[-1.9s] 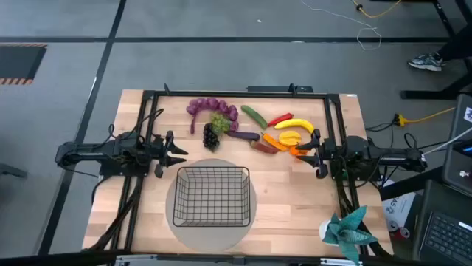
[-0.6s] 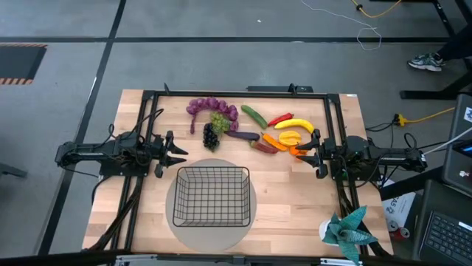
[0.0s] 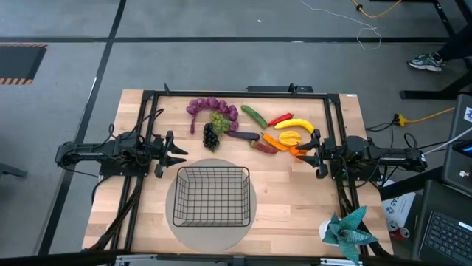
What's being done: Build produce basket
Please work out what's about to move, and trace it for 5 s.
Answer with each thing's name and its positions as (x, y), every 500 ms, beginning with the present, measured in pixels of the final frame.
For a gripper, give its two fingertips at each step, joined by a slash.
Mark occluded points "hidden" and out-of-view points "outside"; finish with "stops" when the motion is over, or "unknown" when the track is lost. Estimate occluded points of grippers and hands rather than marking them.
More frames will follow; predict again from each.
dark red pepper: (263, 147) (263, 147) (263, 147) (263, 147) (263, 147) (263, 147) (263, 147) (262, 147) (261, 148) (252, 152) (243, 156)
robot's left gripper: (188, 154)/(187, 160) (188, 154)/(187, 160) (188, 154)/(187, 160) (188, 154)/(187, 160) (183, 134)/(183, 140) (192, 126)/(194, 129) (208, 119)/(211, 122) (216, 121)/(220, 125) stops
robot's right gripper: (296, 157)/(295, 149) (299, 152)/(298, 145) (298, 135)/(300, 129) (288, 141)/(291, 134) (285, 139)/(288, 132) (280, 131)/(283, 124) (274, 135)/(277, 129) (268, 149)/(270, 143) (264, 155)/(266, 149) (262, 149)/(263, 146) (243, 154)/(243, 151)

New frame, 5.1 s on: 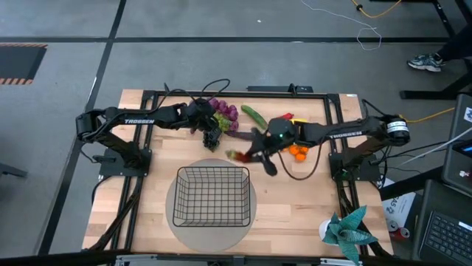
dark red pepper: (241, 157) (234, 171) (221, 194) (208, 213) (204, 212) (200, 211) stops
robot's left gripper: (215, 122)/(219, 126) (215, 123)/(219, 127) (215, 123)/(219, 127) (215, 124)/(219, 128) (218, 133)/(221, 137) stops
robot's right gripper: (243, 164)/(242, 161) (236, 177)/(235, 174) (228, 191)/(225, 184) (252, 166)/(252, 158) (284, 156)/(284, 149) (288, 145)/(289, 138) (288, 144)/(290, 138) (286, 141)/(288, 135) (284, 131)/(287, 125) (292, 133)/(296, 127) (293, 133)/(293, 133)

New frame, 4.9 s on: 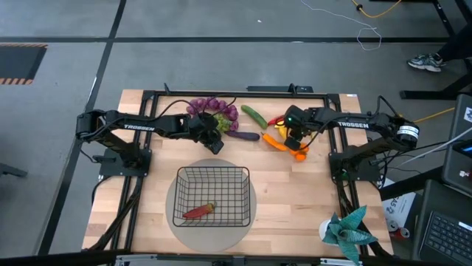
yellow starfruit: (288, 132) (277, 130) (256, 156) (238, 180) (226, 208) stops
cluster of small oranges: (299, 151) (299, 151) hidden hidden hidden (299, 151) (299, 151) hidden hidden (294, 152) (284, 153)
robot's right gripper: (293, 134)/(294, 132) (281, 130)/(281, 130) (254, 174)/(254, 173) (246, 178)/(245, 175) (250, 170)/(248, 161) (284, 146)/(286, 139) (296, 136)/(302, 131) (300, 148)/(307, 143) (298, 150)/(305, 146) (298, 148)/(304, 144) (300, 149)/(301, 148)

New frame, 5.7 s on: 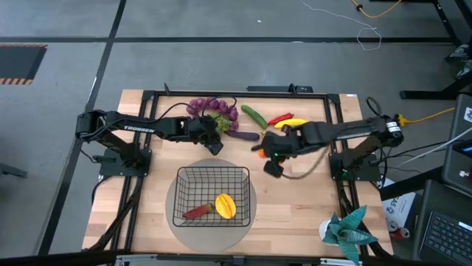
cluster of small oranges: (271, 154) (247, 188) (235, 188) (229, 195) (225, 206) (223, 211) stops
robot's left gripper: (216, 134)/(219, 138) (216, 134)/(219, 138) (216, 134)/(219, 138) (216, 134)/(219, 138) (216, 134)/(219, 138) (216, 134)/(219, 138) (214, 135)/(218, 139) (206, 131)/(210, 133) (211, 133)/(215, 137) (207, 134)/(213, 137) (205, 139)/(212, 142)
robot's right gripper: (270, 155)/(270, 155) (247, 187)/(247, 187) (238, 190)/(238, 190) (230, 193)/(230, 192) (230, 198)/(229, 187) (250, 182)/(250, 171) (286, 166)/(290, 157) stops

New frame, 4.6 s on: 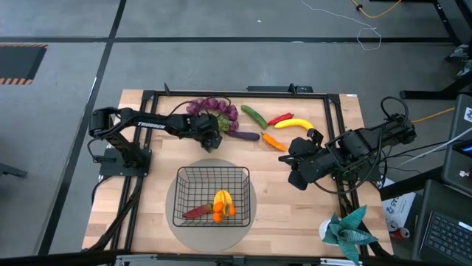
black grape bunch: (209, 138) (210, 137) (212, 141) (218, 152) (226, 168) (225, 182) (217, 194) (211, 188) stops
robot's left gripper: (206, 134)/(213, 138) (205, 139)/(212, 142) (207, 140)/(211, 142) (224, 144)/(224, 144) (236, 157)/(236, 157) (224, 189)/(224, 190) (223, 181)/(224, 188) (221, 168)/(224, 175) (222, 165)/(224, 172) stops
robot's right gripper: (287, 163)/(291, 154) (287, 163)/(291, 154) (287, 163)/(291, 154) (287, 163)/(291, 154) (288, 164)/(291, 155) (286, 167)/(290, 158) (286, 167)/(290, 158) (285, 163)/(289, 154) (281, 137)/(287, 130) (277, 119)/(284, 114) (276, 130)/(280, 123)

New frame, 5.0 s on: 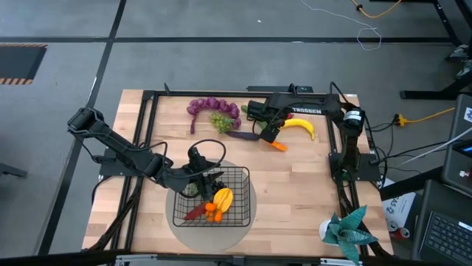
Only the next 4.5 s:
orange pepper: (274, 142) (274, 142) (274, 142) (273, 142) (271, 142) (262, 152) (249, 183) (240, 192) (233, 196) (233, 199)
robot's left gripper: (222, 165)/(224, 172) (222, 165)/(224, 172) (223, 158)/(226, 165) (223, 158)/(226, 165) (223, 158)/(226, 165) (223, 158)/(226, 165) (223, 157)/(226, 164) stops
robot's right gripper: (276, 130)/(280, 123) (291, 141)/(294, 133) (271, 140)/(275, 135) (273, 148)/(277, 142) (274, 147)/(275, 145) (257, 148)/(257, 146) (245, 186)/(245, 183) (240, 198)/(239, 195) (230, 201)/(229, 196) (230, 204)/(228, 194)

